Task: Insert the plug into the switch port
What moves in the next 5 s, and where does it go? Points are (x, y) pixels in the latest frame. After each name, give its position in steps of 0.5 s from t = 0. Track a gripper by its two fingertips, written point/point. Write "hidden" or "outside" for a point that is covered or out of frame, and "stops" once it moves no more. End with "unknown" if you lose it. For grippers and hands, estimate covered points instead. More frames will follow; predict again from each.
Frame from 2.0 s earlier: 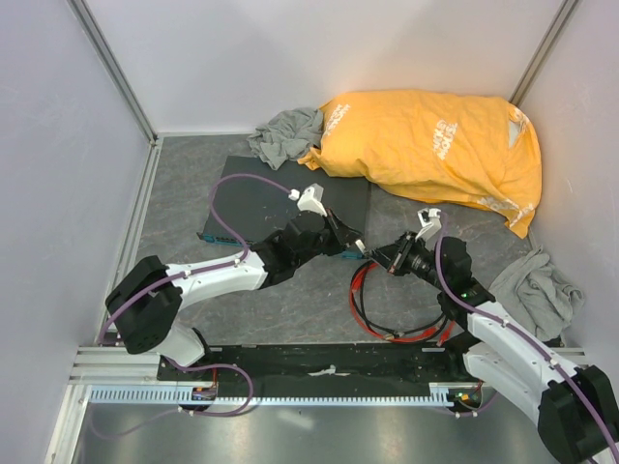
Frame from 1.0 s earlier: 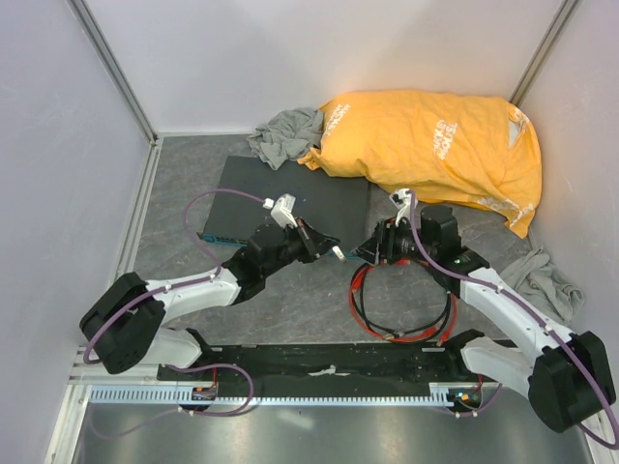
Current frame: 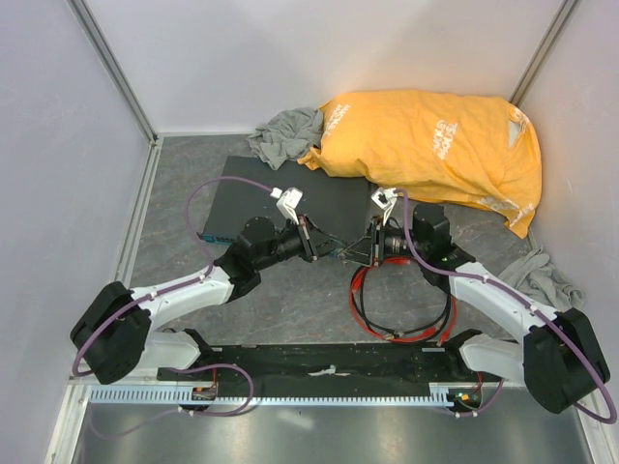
small silver plug module: (341, 254) (344, 251) (347, 247) (345, 245) (343, 245) (329, 248) (327, 255) (328, 256) (332, 255) (342, 252) (347, 250)
robot's left gripper: (345, 242)/(345, 242) (314, 224)/(328, 228) (326, 254)/(347, 263) (335, 253)/(345, 256) (342, 255)/(342, 255) (326, 257)/(326, 257) (323, 265)/(323, 265) (326, 267)/(326, 267) (327, 266)/(327, 266) (334, 269)/(334, 270) (309, 269)/(330, 281)
robot's right gripper: (339, 255)/(340, 253) (343, 252)/(343, 252) (344, 250)/(344, 250) (341, 250)/(341, 250) (340, 248)/(342, 249) (336, 243)/(345, 250) (336, 242)/(344, 247) (331, 249)/(335, 252) (336, 248)/(336, 248) (343, 251)/(343, 251) (353, 241)/(353, 241)

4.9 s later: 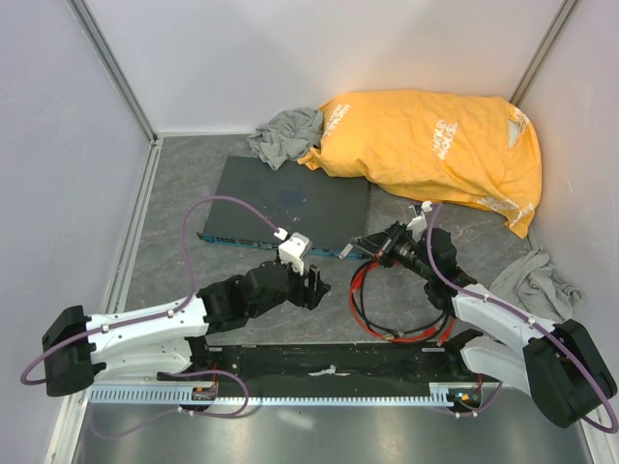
robot's left gripper: (311, 274)/(329, 285) (315, 242)/(341, 252) (318, 246)/(340, 252) (322, 271)/(341, 276) (318, 273)/(338, 279) (333, 251)/(349, 257) (344, 253)/(344, 253) (316, 264)/(316, 264) (279, 268)/(279, 268) (281, 268)/(281, 268) (286, 260)/(286, 260)
robot's right gripper: (352, 241)/(352, 241) (351, 242)/(351, 242) (351, 242)/(351, 242) (353, 244)/(353, 244) (354, 240)/(354, 240) (350, 242)/(350, 242) (349, 240)/(349, 240) (339, 229)/(350, 236) (340, 222)/(365, 222) (341, 232)/(369, 229) (343, 232)/(371, 229)

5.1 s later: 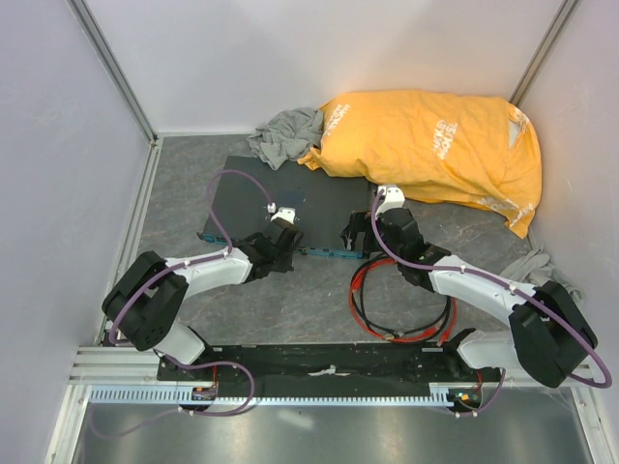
robot's left gripper: (286, 260)/(286, 260) (286, 260)/(286, 260) (286, 258)/(286, 258) (288, 257)/(288, 257) (289, 252)/(289, 252) (281, 250)/(294, 251) (285, 258)/(287, 258) (287, 263)/(287, 263) (289, 254)/(289, 254) stops
robot's right gripper: (343, 232)/(371, 229) (343, 232)/(371, 229) (343, 232)/(371, 229) (343, 232)/(371, 228) (343, 233)/(371, 229) (343, 233)/(371, 229) (342, 233)/(371, 229) (342, 233)/(371, 229) (346, 235)/(373, 233) (337, 253)/(361, 250) (344, 249)/(370, 246)

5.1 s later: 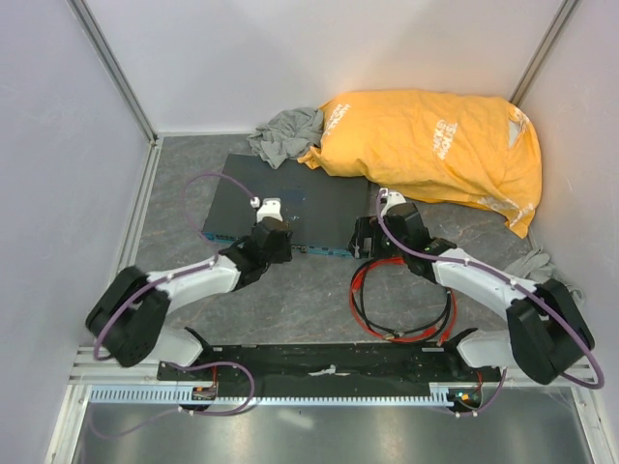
black cable with teal-banded plugs: (401, 298) (401, 298) (401, 298) (409, 293) (415, 247) (341, 236) (328, 273) (329, 278) (329, 281) (329, 286) (314, 292)
red network cable: (403, 300) (403, 300) (403, 300) (413, 289) (419, 258) (414, 246) stops
short black cable: (397, 298) (397, 298) (397, 298) (388, 294) (384, 286) stops
robot's left gripper: (278, 246)/(289, 246) (236, 233)/(267, 234) (219, 240)/(252, 245) (214, 240)/(247, 244) (214, 240)/(247, 243) (210, 240)/(242, 242) (202, 240)/(234, 240) (207, 240)/(239, 241) stops
robot's right gripper: (348, 247)/(375, 244) (362, 268)/(387, 267) (364, 272)/(380, 273) (370, 270)/(370, 270) (383, 208)/(383, 208) (309, 248)/(309, 248) (308, 301)/(315, 282) (343, 221)/(355, 212) (343, 231)/(352, 222) (339, 239)/(347, 230) (332, 239)/(333, 238)

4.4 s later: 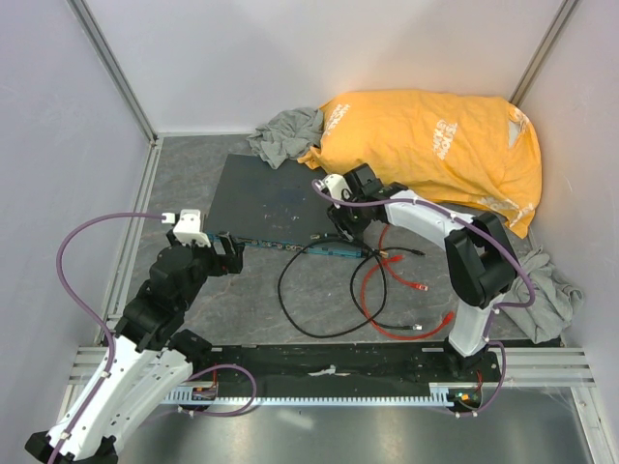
black cable with teal-banded plugs: (332, 285) (317, 291) (302, 297) (288, 301) (278, 298) (270, 296) (254, 288) (185, 261) (190, 274) (195, 288) (196, 294)
robot's left gripper: (211, 241)/(242, 242) (211, 241)/(242, 242) (210, 239)/(241, 239) (251, 237)/(275, 235) (287, 235)/(305, 235) (303, 228)/(306, 228) (277, 212)/(277, 212) (161, 167)/(161, 167) (227, 232)/(227, 232) (234, 258)/(234, 258) (226, 257)/(226, 257)
robot's right gripper: (341, 237)/(349, 227) (332, 241)/(336, 236) (315, 242)/(315, 242) (307, 253)/(307, 253) (306, 248)/(306, 248) (307, 249)/(307, 249) (305, 249)/(309, 251) (315, 242)/(328, 242) (328, 224)/(343, 222) (332, 195)/(347, 192) (327, 206)/(343, 199)

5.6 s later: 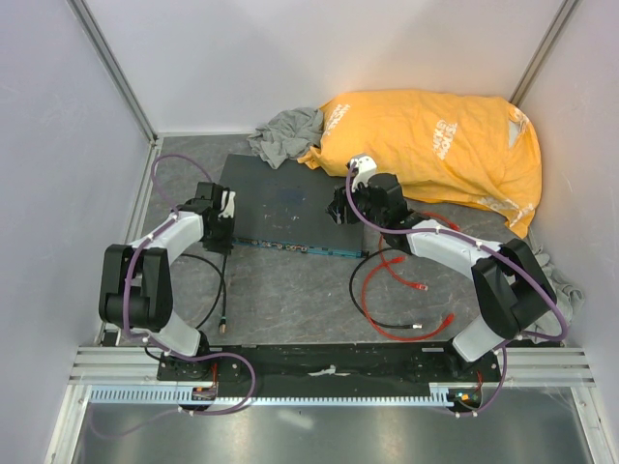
robot's left gripper: (228, 253)/(228, 253) (229, 255)/(229, 255) (231, 253)/(231, 253) (231, 253)/(231, 253) (231, 253)/(231, 253) (231, 251)/(231, 251) (231, 250)/(231, 250) (231, 248)/(231, 248) (228, 241)/(231, 241) (216, 217)/(233, 218) (216, 233)/(233, 233)
robot's right gripper: (327, 208)/(343, 201) (327, 208)/(343, 201) (326, 207)/(342, 200) (326, 207)/(341, 200) (325, 207)/(341, 201) (324, 208)/(340, 201) (323, 210)/(338, 203) (323, 210)/(338, 203) (322, 212)/(337, 205) (312, 204)/(332, 193) (309, 182)/(330, 175)

